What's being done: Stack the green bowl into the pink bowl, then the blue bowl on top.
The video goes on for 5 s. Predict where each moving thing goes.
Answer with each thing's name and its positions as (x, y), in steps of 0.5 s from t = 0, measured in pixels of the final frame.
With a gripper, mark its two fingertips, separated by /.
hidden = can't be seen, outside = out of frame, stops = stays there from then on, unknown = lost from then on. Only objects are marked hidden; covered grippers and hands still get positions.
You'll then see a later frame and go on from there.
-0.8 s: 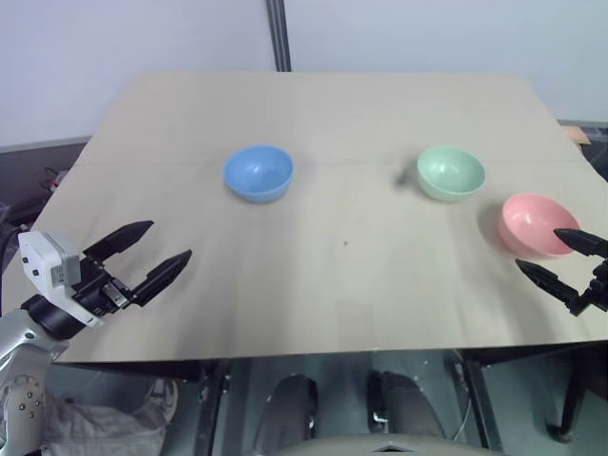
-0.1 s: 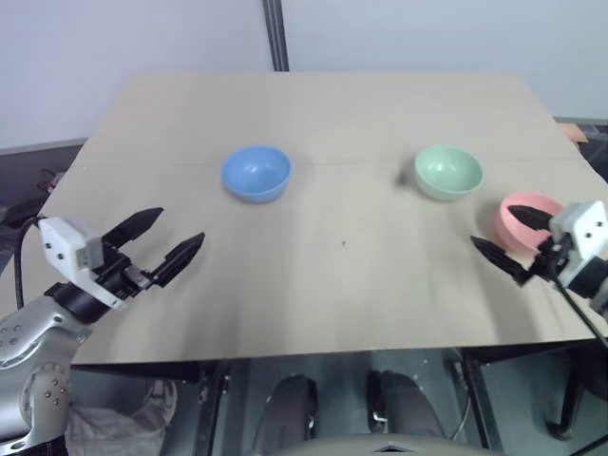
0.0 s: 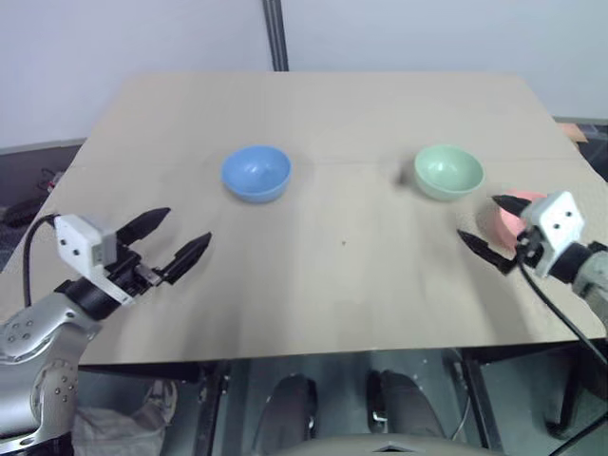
pink bowl: (536, 225) (484, 230) (433, 234) (381, 228) (358, 207) (353, 208) (351, 210) (352, 209) (354, 209) stops
green bowl: (448, 172) (444, 171) (440, 170) (439, 170) (443, 171) (442, 169) (422, 169) (372, 191) (353, 200) (357, 200) (358, 200)
blue bowl: (256, 174) (252, 174) (248, 174) (247, 174) (250, 173) (249, 173) (248, 173) (249, 172) (249, 171) (248, 168) (261, 160)
left gripper: (171, 208)/(212, 233) (192, 206)/(225, 238) (212, 205)/(238, 244) (228, 203)/(248, 247) (228, 201)/(249, 245) (229, 205)/(251, 246) (223, 203)/(249, 242) (214, 190)/(245, 222) (214, 178)/(244, 201) (244, 176)/(256, 195) (269, 172)/(273, 190)
right gripper: (491, 197)/(457, 230) (455, 218)/(427, 244) (418, 239)/(397, 258) (374, 248)/(362, 261) (376, 188)/(361, 214) (410, 167)/(397, 188) (402, 182)/(394, 191) (354, 204)/(349, 217) (352, 198)/(339, 230) (381, 175)/(355, 214) (398, 162)/(366, 202)

